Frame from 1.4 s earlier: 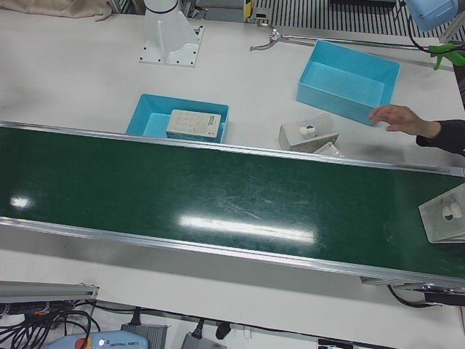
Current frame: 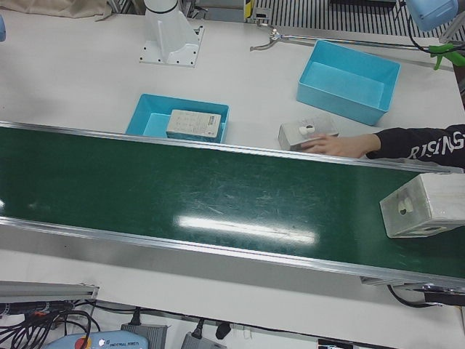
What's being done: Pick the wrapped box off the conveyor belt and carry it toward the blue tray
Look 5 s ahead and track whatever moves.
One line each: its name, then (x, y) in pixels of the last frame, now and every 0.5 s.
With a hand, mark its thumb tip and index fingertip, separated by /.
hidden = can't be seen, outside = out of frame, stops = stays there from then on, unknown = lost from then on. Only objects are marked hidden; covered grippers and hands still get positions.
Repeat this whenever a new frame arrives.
plastic-wrapped white box: (424, 205) (408, 203) (392, 201) (373, 198) (353, 196) (330, 193) (311, 191) (293, 189) (275, 187) (255, 185) (235, 183)
small white printed box: (308, 135) (364, 144) (419, 154) (441, 158) stops
empty blue tray: (348, 82) (349, 82) (350, 82) (351, 81) (351, 81) (345, 80) (306, 78) (248, 77) (190, 76) stops
metal grabber with green handle: (365, 44) (365, 44) (365, 44) (374, 40) (390, 33) (405, 56) (379, 75) (325, 78) (270, 81) (306, 76) (342, 71)
human hand: (304, 151)/(300, 145) (368, 157)/(368, 152) (432, 163)/(436, 159) outside outside outside outside outside (359, 97)/(355, 100) outside outside

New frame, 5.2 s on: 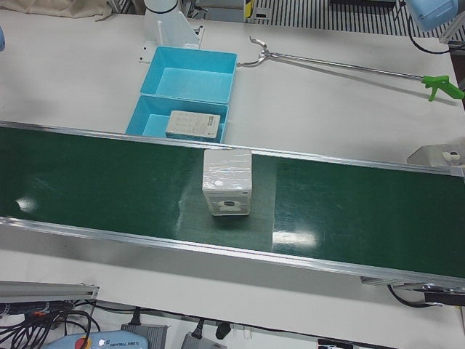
plastic-wrapped white box: (227, 182) (212, 180) (196, 178) (180, 177) (157, 174) (139, 172) (123, 170) (106, 168) (89, 166) (73, 164) (57, 162)

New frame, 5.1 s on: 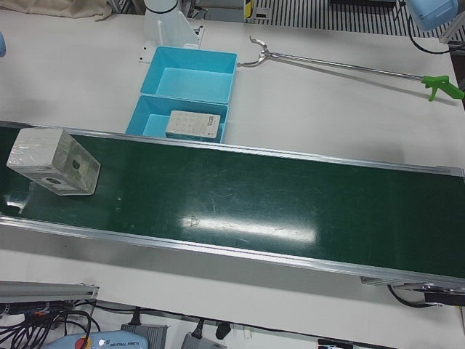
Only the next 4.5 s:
plastic-wrapped white box: (54, 161) (40, 160) (26, 158) (14, 157) (4, 155) hidden hidden hidden hidden (28, 69)

